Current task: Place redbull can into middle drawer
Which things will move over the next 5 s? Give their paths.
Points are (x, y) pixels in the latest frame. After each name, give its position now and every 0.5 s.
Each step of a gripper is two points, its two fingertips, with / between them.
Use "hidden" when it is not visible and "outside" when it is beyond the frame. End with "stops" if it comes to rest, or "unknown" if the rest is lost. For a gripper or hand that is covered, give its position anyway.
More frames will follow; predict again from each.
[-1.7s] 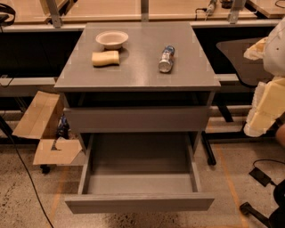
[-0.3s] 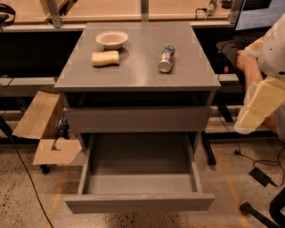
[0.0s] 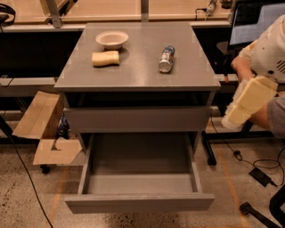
robot gripper with yellow fingers: (227, 124)/(240, 55) (198, 108)/(225, 59) (179, 95)/(211, 58) (170, 88)/(202, 56) (167, 82)/(199, 53) (162, 74)/(193, 50) (157, 72)/(185, 50) (153, 70)/(178, 50) (151, 66)/(174, 48) (152, 64)/(172, 49) (154, 64)/(167, 52)

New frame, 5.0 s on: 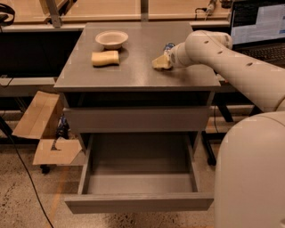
blue and silver Red Bull can: (168, 56) (162, 53) (162, 47) (165, 54) (176, 65) (175, 68) (173, 80) (170, 100) (166, 115) (163, 121) (156, 130)
robot gripper with yellow fingers: (154, 64)/(167, 52) (159, 62)/(168, 52) (162, 58)/(171, 48) (167, 65)/(176, 55) (180, 78)/(190, 67) (180, 80)/(189, 69) (179, 93)/(189, 80) (177, 115)/(188, 100) (172, 130)/(183, 114) (169, 136)/(179, 120) (161, 144)/(171, 129)

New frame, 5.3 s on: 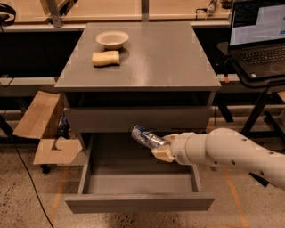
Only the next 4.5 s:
blue and silver Red Bull can: (149, 139) (139, 149) (134, 154) (133, 157) (134, 158) (139, 160) (142, 163) (143, 169) (142, 172) (141, 175)
robot gripper with yellow fingers: (153, 152)/(164, 138) (143, 161)/(153, 148) (137, 166)/(147, 154) (135, 168)/(145, 158) (135, 169)/(146, 159) (141, 170)/(150, 161) (146, 172)/(154, 163) (146, 178)/(155, 168) (145, 183)/(154, 171) (144, 186)/(153, 172)

